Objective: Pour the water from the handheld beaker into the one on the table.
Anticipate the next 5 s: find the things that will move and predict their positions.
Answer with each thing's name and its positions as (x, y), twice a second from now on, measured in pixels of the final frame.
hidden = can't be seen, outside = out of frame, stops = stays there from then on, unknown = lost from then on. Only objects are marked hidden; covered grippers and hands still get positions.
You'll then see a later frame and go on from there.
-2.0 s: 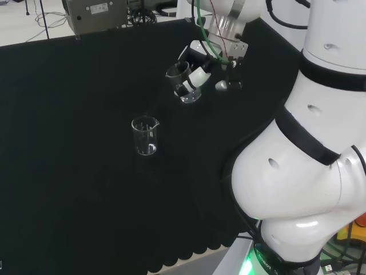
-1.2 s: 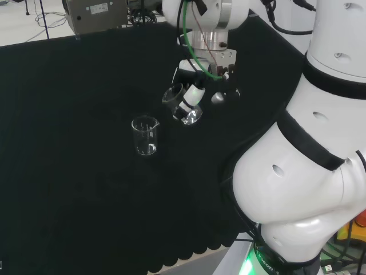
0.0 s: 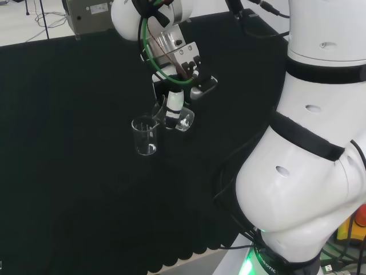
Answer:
clear glass beaker: (173, 114) (172, 114) (170, 113) (169, 113) (169, 112) (167, 112) (165, 112) stops

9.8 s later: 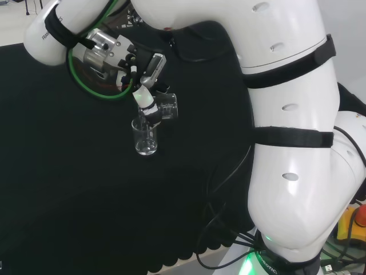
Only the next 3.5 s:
clear glass beaker: (158, 108) (158, 108) (158, 108) (158, 108) (157, 108) (158, 106) (160, 101) (162, 95)
robot's hand: (157, 114) (157, 116) (157, 116) (156, 115) (156, 115) (154, 114) (154, 111) (156, 104)

